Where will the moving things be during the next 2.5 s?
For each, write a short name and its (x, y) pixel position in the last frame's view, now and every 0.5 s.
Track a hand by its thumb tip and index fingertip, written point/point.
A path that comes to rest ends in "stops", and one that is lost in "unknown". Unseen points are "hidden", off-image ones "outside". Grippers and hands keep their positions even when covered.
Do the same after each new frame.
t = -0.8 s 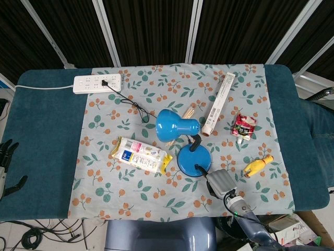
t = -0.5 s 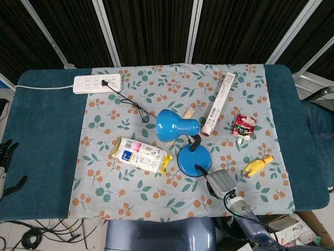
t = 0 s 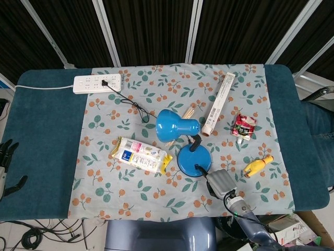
right robot hand: (208, 182)/(196, 166) (208, 182)/(196, 167) (208, 183)/(196, 167) (208, 184)/(196, 167) (211, 179)/(200, 161) (230, 171)/(224, 144)

